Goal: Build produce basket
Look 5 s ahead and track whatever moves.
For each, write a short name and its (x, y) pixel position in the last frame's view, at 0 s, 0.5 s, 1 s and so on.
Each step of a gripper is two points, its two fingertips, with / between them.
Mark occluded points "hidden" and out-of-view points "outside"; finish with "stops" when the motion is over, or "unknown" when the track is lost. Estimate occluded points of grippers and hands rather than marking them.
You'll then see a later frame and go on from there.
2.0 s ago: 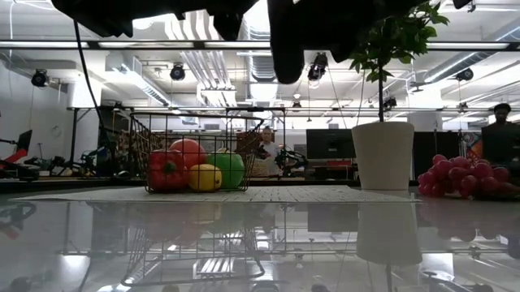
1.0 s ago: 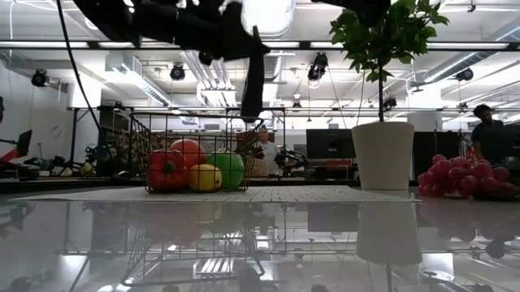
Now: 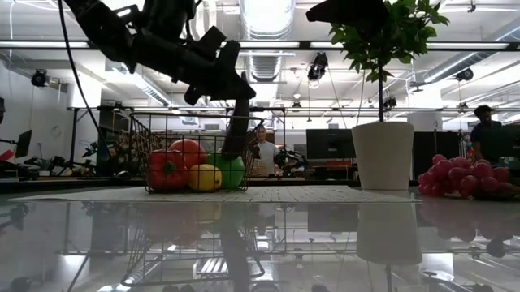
dark purple eggplant: (237, 123) (239, 150) (239, 157) stops
robot's left gripper: (251, 96)/(253, 95) (245, 106)/(250, 103) (240, 100)/(246, 96) (229, 67)/(234, 60) (230, 40)/(231, 32) stops
robot's right gripper: outside/(308, 15) outside/(308, 15) outside/(308, 15) outside/(309, 19) (330, 49)/(335, 80) (371, 107)/(388, 124) (435, 145)/(461, 147) (450, 155)/(471, 153) (449, 160)/(456, 159) (450, 160)/(452, 160) (450, 169)/(466, 167)

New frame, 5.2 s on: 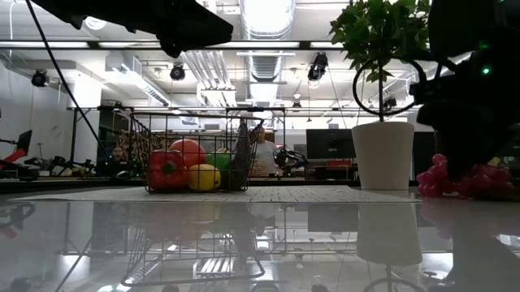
bunch of red grapes: (466, 178) (461, 171) (457, 163) (372, 112) (276, 51) (225, 63) (204, 106) (208, 140) (211, 146) stops
robot's left gripper: (229, 37)/(230, 30) (229, 37)/(230, 30) (229, 37)/(230, 30) outside outside outside outside outside outside outside (190, 43)/(189, 33)
robot's right gripper: (455, 182)/(470, 177) (458, 178)/(462, 177) (448, 160)/(450, 160) (363, 94)/(363, 95) (272, 13)/(273, 15) (225, 41)/(226, 42) (203, 88)/(205, 88) (201, 127)/(206, 126) (206, 99)/(218, 98) (246, 61)/(253, 62) (287, 45)/(288, 45)

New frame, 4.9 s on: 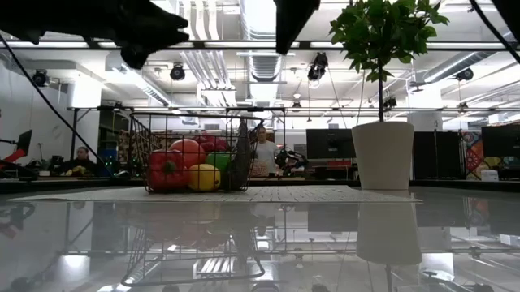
black wire basket: (197, 152) (197, 152) (197, 152) (197, 152) (197, 152) (197, 152) (197, 152) (194, 151) (187, 147) stops
red bell pepper: (167, 170) (167, 170) (167, 170) (167, 170) (167, 170) (167, 170) (167, 170) (163, 170) (154, 167) (151, 170) (150, 170)
yellow lemon: (205, 178) (205, 178) (205, 178) (205, 178) (205, 178) (205, 178) (204, 178) (200, 177) (192, 174) stops
robot's left gripper: (188, 34)/(186, 24) (204, 52)/(204, 42) (214, 58)/(215, 47) (215, 85)/(216, 79) (218, 82)/(216, 82) (220, 117)/(218, 120) (217, 122)/(216, 124) (209, 124)/(209, 124) (195, 113)/(195, 113) (194, 116)/(192, 115) (195, 108)/(192, 107)
robot's right gripper: (281, 53)/(282, 53) (295, 40)/(295, 42) (300, 50)/(301, 52) (314, 24)/(312, 27) (316, 37)/(314, 40) (316, 40)/(315, 44) (317, 43)/(316, 47) stops

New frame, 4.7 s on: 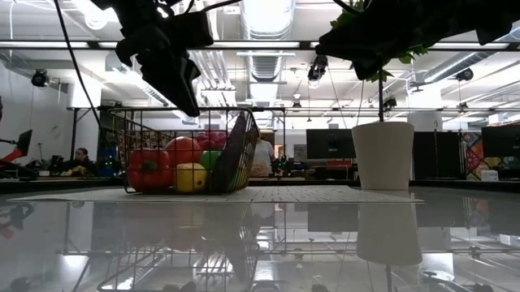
orange bell pepper: hidden hidden hidden hidden hidden hidden hidden (444, 106) (306, 43) (243, 40) (207, 80)
robot's left gripper: (195, 115)/(193, 115) (194, 100)/(191, 99) (201, 45)/(197, 41) (202, 16)/(196, 11) (203, 16)/(196, 12) (203, 16)/(196, 12) (204, 14)/(198, 10) outside (221, 1)/outside outside outside
robot's right gripper: (318, 45)/(316, 49) (318, 41)/(316, 51) (338, 28)/(335, 57) (505, 109)/(507, 121) outside outside outside (441, 75)/(442, 102) (301, 36)/(309, 54) (237, 25)/(247, 40) (200, 72)/(215, 77)

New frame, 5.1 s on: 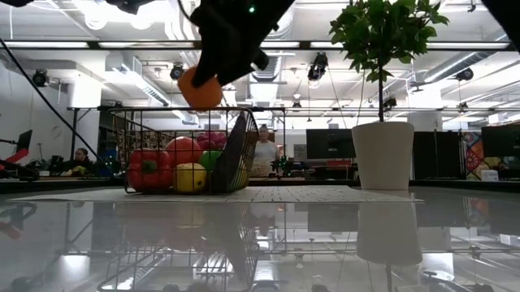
orange bell pepper: (200, 88) (199, 120) (195, 137) (189, 145) stops
robot's left gripper: outside outside outside outside outside outside outside (165, 3)/(162, 1) (131, 22)/(122, 19) (109, 9)/(101, 5) (112, 18)/(105, 14)
robot's right gripper: (197, 81)/(213, 84) (195, 115)/(211, 114) (194, 117)/(214, 115) (203, 103)/(219, 103) (196, 109)/(201, 109) (192, 119)/(192, 119) (195, 118)/(195, 118) (219, 73)/(219, 73) (280, 54)/(280, 54) (353, 62)/(353, 62) (389, 51)/(389, 51)

